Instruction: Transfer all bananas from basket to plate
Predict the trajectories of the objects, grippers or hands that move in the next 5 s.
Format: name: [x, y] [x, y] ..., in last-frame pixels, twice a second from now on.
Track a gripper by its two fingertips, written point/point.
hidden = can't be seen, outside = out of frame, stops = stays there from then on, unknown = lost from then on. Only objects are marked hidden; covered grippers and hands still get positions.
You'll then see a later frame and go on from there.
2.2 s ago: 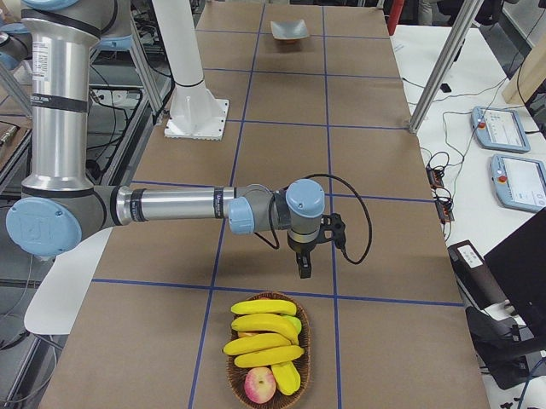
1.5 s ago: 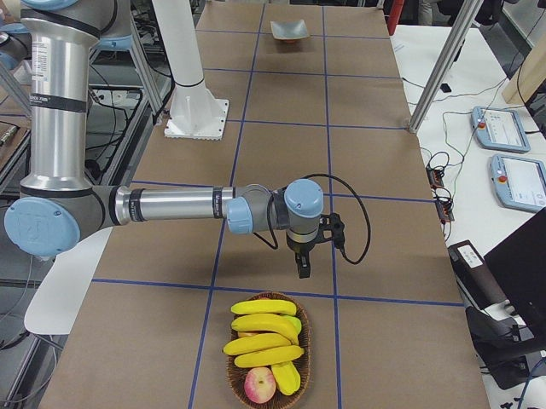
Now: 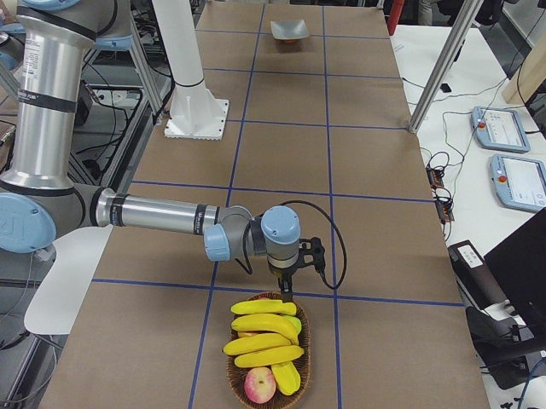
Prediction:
robot's right gripper: [283, 267]/[287, 296] [277, 281]/[280, 310] [274, 286]/[277, 315] [278, 291]/[280, 309] [284, 292]/[285, 302] [284, 292]/[285, 302] [280, 297]/[282, 307] stops

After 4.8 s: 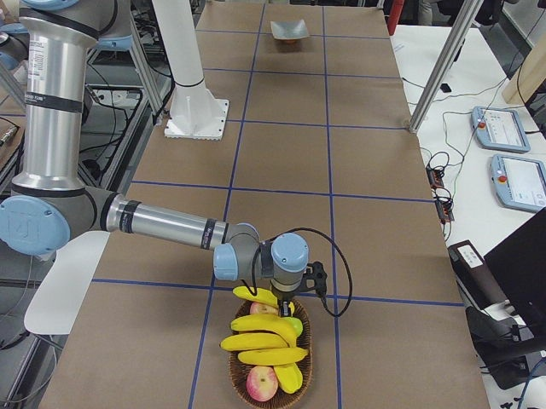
yellow banana: [264, 297] [263, 299] [264, 299] [269, 293] [273, 287] [288, 267] [304, 224] [316, 167] [317, 132] [313, 111] [308, 89]
robot's left gripper: outside/[311, 4] outside/[311, 4] outside/[311, 4] outside/[311, 4] outside/[311, 4] outside/[315, 4] [321, 9]/[322, 14] [322, 34]/[322, 38] [320, 55]/[319, 56] [315, 62]/[312, 61] [306, 69]/[302, 64]
robot's right gripper: [281, 293]/[282, 310] [281, 294]/[282, 310] [281, 297]/[281, 309] [286, 287]/[286, 299] [290, 283]/[291, 295] [305, 267]/[305, 279] [325, 227]/[326, 238] [337, 162]/[338, 171] [328, 122]/[328, 130] [319, 99]/[319, 107] [317, 84]/[317, 92]

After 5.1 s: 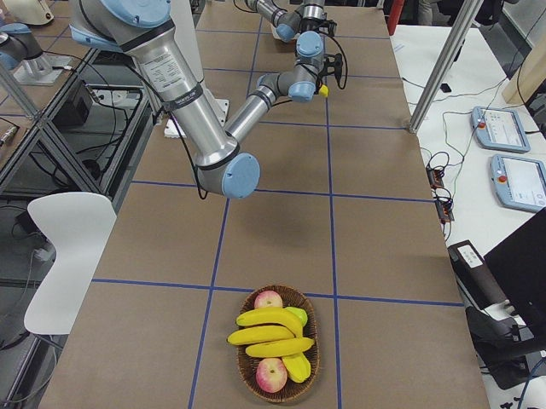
yellow banana: [308, 87] [308, 81] [308, 76] [306, 68] [305, 59] [302, 49] [295, 31] [290, 24] stops
robot's left gripper: [306, 69]/[302, 65] [302, 73]/[298, 68] [300, 75]/[297, 71] [298, 75]/[296, 73] [298, 71]/[297, 69] [297, 51]/[297, 50] [290, 33]/[291, 33] [284, 26]/[285, 27] [284, 20]/[284, 23] [288, 24]/[288, 27] [287, 25]/[287, 29]
robot's right gripper: [317, 82]/[317, 90] [318, 72]/[317, 81] [317, 69]/[317, 78] [317, 69]/[317, 78] [317, 70]/[316, 92] [320, 107]/[316, 130] [322, 121]/[318, 143] [325, 124]/[320, 146] stops

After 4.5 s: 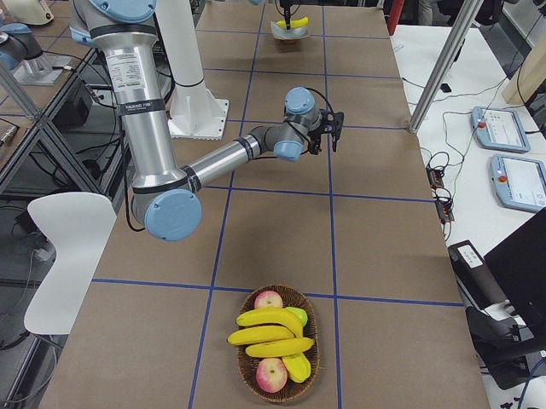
robot's left gripper: [288, 24]/[288, 27] [287, 25]/[287, 29] [287, 23]/[286, 30] [293, 23]/[292, 29] [297, 24]/[296, 29] stops
robot's right gripper: [325, 127]/[319, 149] [324, 127]/[319, 149] [327, 128]/[321, 151] [323, 171]/[319, 195] [292, 242]/[288, 269] [278, 281]/[273, 309] [288, 291]/[285, 315] [296, 292]/[294, 314] [291, 298]/[289, 319] [286, 306]/[285, 326] [284, 310]/[284, 326]

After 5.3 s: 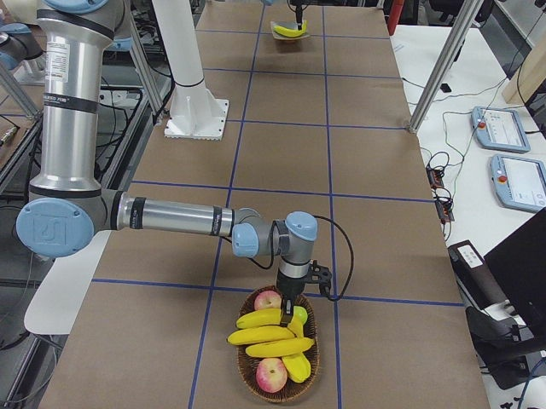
curved yellow banana: [272, 320] [278, 294] [289, 249] [303, 193] [314, 143] [309, 121] [304, 105] [301, 102] [298, 99] [297, 96] [296, 94]
robot's left gripper: [300, 23]/[299, 29] [300, 24]/[299, 29] [302, 26]/[301, 30] [317, 34]/[318, 36] [315, 61]/[316, 61] [307, 80]/[304, 77] [293, 90]/[289, 83] [289, 93]/[284, 84] [289, 96]/[283, 87] [287, 99]/[281, 90] [285, 99]/[281, 93]
robot's right gripper: [284, 314]/[284, 324] [286, 295]/[287, 305] [311, 247]/[311, 257] [327, 190]/[326, 199] [322, 134]/[321, 142] [314, 107]/[312, 116] [312, 101]/[310, 109] [308, 97]/[306, 106] [305, 94]/[303, 103] [304, 91]/[302, 100] [303, 89]/[302, 99]

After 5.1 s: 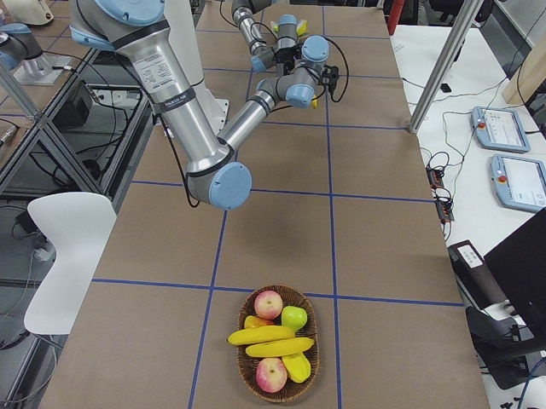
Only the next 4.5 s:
curved yellow banana: [296, 94] [296, 92] [295, 91] [300, 68] [307, 40] [305, 33] [302, 29] [300, 25] [297, 27] [294, 28]
robot's left gripper: [285, 99]/[281, 93] [285, 98]/[282, 95] [287, 97]/[285, 94] [296, 74]/[294, 72] [302, 44]/[300, 44] [301, 29]/[299, 31] [299, 25]/[296, 28] [294, 25]/[292, 29] [290, 25]/[287, 29] [286, 25]/[284, 29]
robot's right gripper: [303, 90]/[302, 99] [304, 90]/[303, 99] [315, 90]/[312, 112] [325, 114]/[320, 137] [330, 124]/[324, 146] [333, 129]/[327, 151] [331, 131]/[325, 153] stops

